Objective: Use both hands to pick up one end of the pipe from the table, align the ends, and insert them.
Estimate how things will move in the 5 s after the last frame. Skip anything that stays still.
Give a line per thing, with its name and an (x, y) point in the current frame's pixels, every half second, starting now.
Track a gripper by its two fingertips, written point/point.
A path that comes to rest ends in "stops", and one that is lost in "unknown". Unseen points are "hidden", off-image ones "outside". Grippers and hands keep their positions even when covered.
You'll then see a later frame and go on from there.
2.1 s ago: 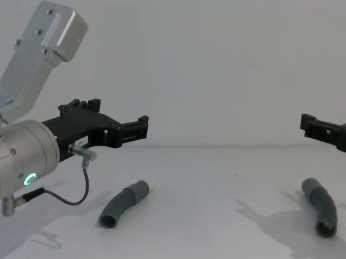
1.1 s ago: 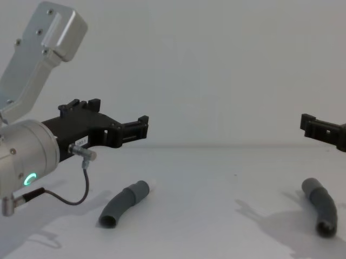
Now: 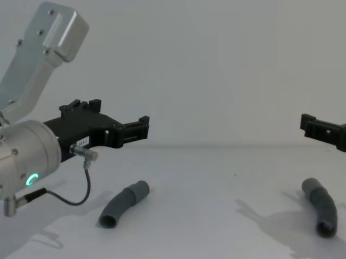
gray pipe with white connector: (126, 201) (126, 201) (126, 201) (126, 201) (126, 201) (126, 201) (126, 201) (126, 201) (126, 201) (133, 200) (143, 189)
robot's left gripper: (100, 103)/(145, 121) (102, 121)/(147, 136) (94, 138)/(139, 152) (93, 147)/(137, 162) (100, 161)/(143, 176) (103, 175)/(145, 190) (111, 183)/(153, 198) (118, 189)/(157, 202) (126, 194)/(147, 201) (130, 195)/(144, 201) (142, 182)/(156, 188)

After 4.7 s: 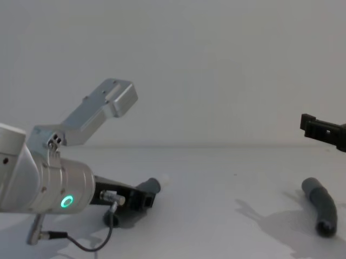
gray pipe with white connector: (136, 199) (147, 182) (156, 176) (164, 170) (169, 164) (145, 157) (126, 153) (125, 154) (123, 156) stops
robot's left gripper: (134, 193)/(148, 198) (149, 176)/(162, 183) (166, 166)/(177, 174) (179, 164)/(188, 172) (180, 164)/(184, 172) (157, 160)/(155, 167) (141, 155)/(138, 161) (139, 157)/(137, 164) stops
robot's right gripper: (303, 119)/outside (303, 119)/outside (303, 119)/outside (303, 119)/outside (303, 119)/outside (303, 119)/outside (303, 119)/outside (303, 119)/outside (302, 126)/outside (299, 158)/outside (294, 175)/(344, 164)

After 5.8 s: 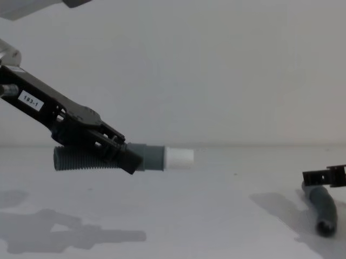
gray corrugated pipe: (322, 206) (322, 206) (322, 206) (322, 206) (324, 207) (320, 197) (310, 174) (297, 152) (286, 138) (283, 134) (285, 134)
robot's right gripper: (305, 176)/outside (300, 189)/outside (294, 194)/(341, 185) (298, 201)/(337, 193) (310, 202)/(326, 199) (308, 195)/(319, 193) (294, 169)/(304, 165) (279, 148)/(287, 142) (267, 135)/(273, 128) (261, 130)/(265, 121) (266, 133)/(266, 122)

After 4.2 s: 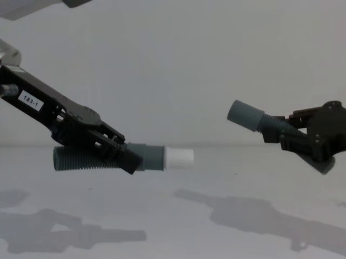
gray corrugated pipe: (282, 134) (283, 134) (288, 136) (308, 150) (320, 162) (308, 160) (291, 160) (279, 165) (276, 167) (271, 164) (265, 161)
robot's right gripper: (264, 131)/(269, 123) (262, 130)/(264, 120) (271, 136)/(269, 124) (298, 157)/(289, 141) (314, 174)/(303, 158) (299, 167)/(291, 151) (276, 166)/(270, 151) (267, 172)/(261, 157) (264, 174)/(260, 160) (256, 171)/(252, 158) (250, 168)/(246, 154)

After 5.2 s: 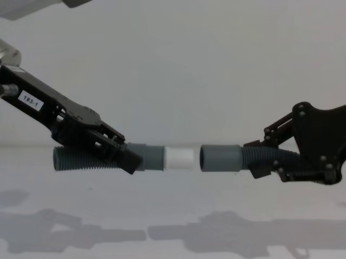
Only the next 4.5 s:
gray corrugated pipe: (263, 160) (259, 164) (255, 164) (256, 162) (258, 160) (259, 159) (260, 159) (255, 160) (251, 163) (248, 166)
robot's right gripper: (248, 167)/(245, 153) (244, 171)/(240, 157) (238, 171)/(235, 157) (239, 168)/(235, 155) (242, 166)/(239, 152) (247, 167)/(244, 154) (245, 166)/(242, 153) (239, 166)/(236, 153) (234, 169)/(231, 156) (226, 175)/(223, 161)

